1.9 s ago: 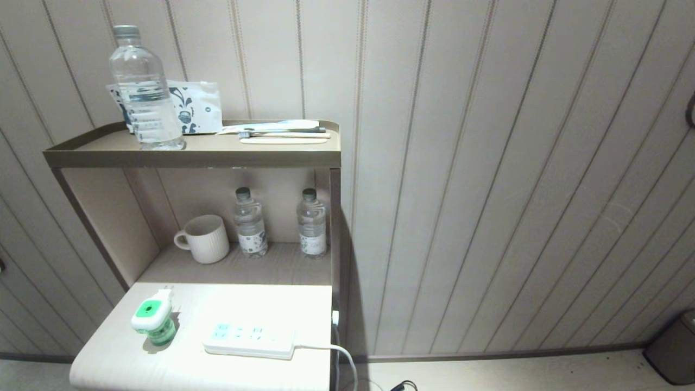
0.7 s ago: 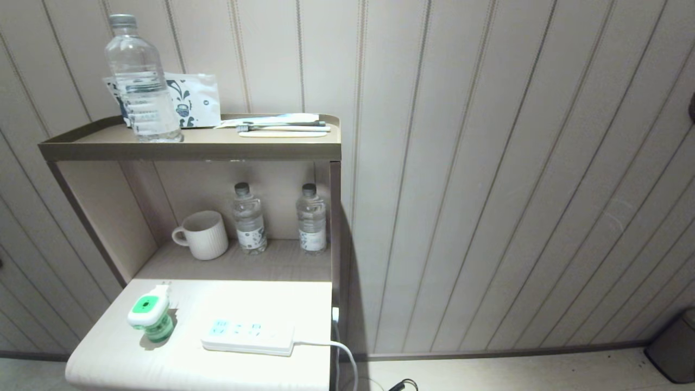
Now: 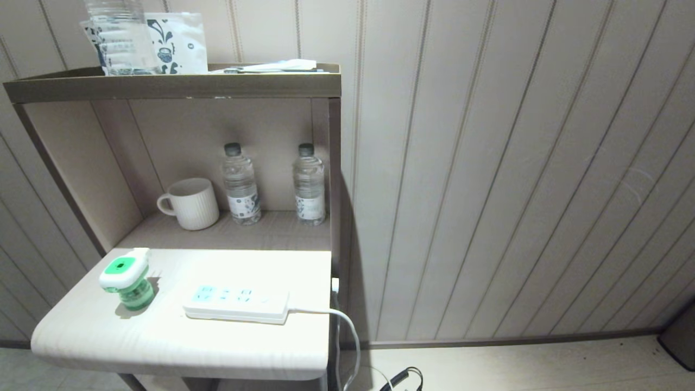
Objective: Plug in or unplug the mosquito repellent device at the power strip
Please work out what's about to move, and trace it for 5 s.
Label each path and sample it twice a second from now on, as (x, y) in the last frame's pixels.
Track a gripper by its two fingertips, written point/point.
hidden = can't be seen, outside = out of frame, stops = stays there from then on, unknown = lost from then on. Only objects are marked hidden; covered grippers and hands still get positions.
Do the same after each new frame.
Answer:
green and white mosquito repellent device: (128, 280) (112, 254) (104, 241) stops
robot's left gripper: outside outside outside outside/(19, 372) outside/(50, 290) (17, 265)/(95, 259) (47, 254)/(120, 248) (60, 248)/(131, 241) (68, 244)/(137, 237) (76, 241)/(143, 233) (79, 238)/(145, 231)

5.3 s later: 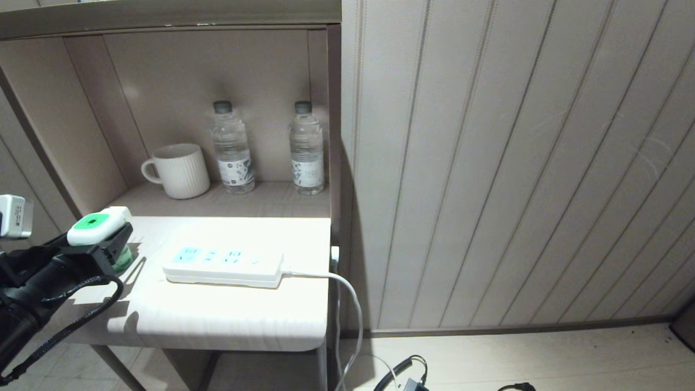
green and white mosquito repellent device: (104, 240) (105, 239) (96, 229) (85, 230) (74, 230) (69, 222) (93, 215) (106, 238) (105, 242) (109, 246) (113, 250)
robot's left gripper: (89, 237)/(135, 232) (96, 237)/(130, 234) (87, 224)/(121, 220) (52, 212)/(92, 207) (36, 203)/(78, 198) (69, 218)/(110, 213) (95, 210)/(134, 205) (111, 224)/(149, 220) (100, 229)/(139, 225) (101, 232)/(140, 228) (109, 236)/(147, 232)

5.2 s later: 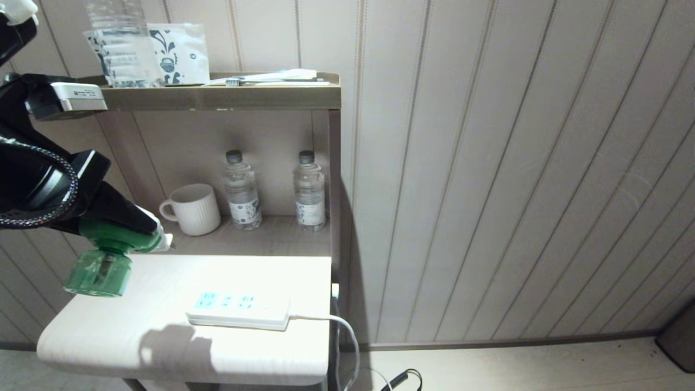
green and white mosquito repellent device: (115, 252) (138, 277) (163, 294) (187, 296) (197, 299) (197, 307) (198, 311) stops
robot's left gripper: (115, 238)/(153, 234) (134, 259)/(172, 255) (158, 282)/(195, 279) (180, 285)/(213, 284) (190, 287)/(221, 287) (186, 299)/(217, 299) (189, 300)/(220, 299) (190, 300)/(221, 299) (189, 302)/(221, 301) stops

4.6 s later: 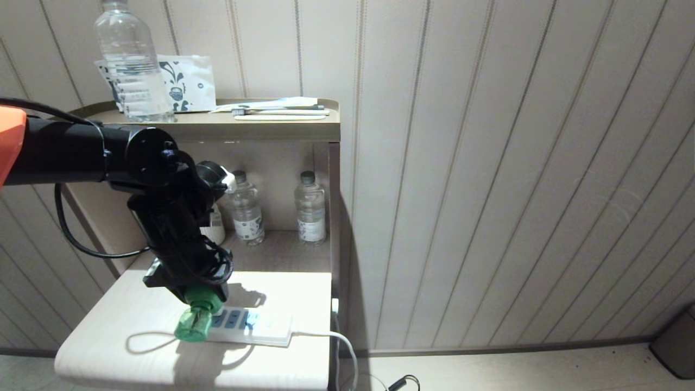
robot's left gripper: (190, 304)/(221, 303) (186, 306)/(217, 304) (188, 307)/(218, 305) (195, 308)/(224, 307) (199, 313)/(227, 313) (199, 319)/(228, 318) (199, 321)/(227, 320) (193, 311)/(238, 309) (182, 297)/(236, 294) (166, 290)/(225, 286) (162, 284)/(169, 284)

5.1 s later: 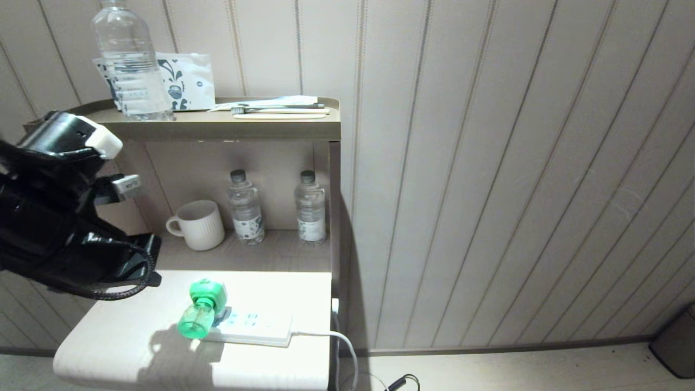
robot's left gripper: (156, 287)/(159, 287) (61, 307)/(62, 307) outside outside stops

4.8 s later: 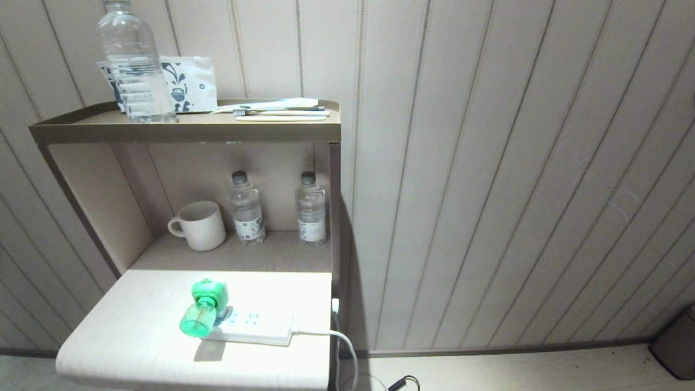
robot's left gripper: outside outside outside outside (36, 279)/(46, 278) (121, 271)/(170, 269) (169, 276)/(223, 278) (182, 292)/(237, 294) (180, 302)/(237, 302) (183, 306)/(239, 304) (185, 308)/(241, 306)

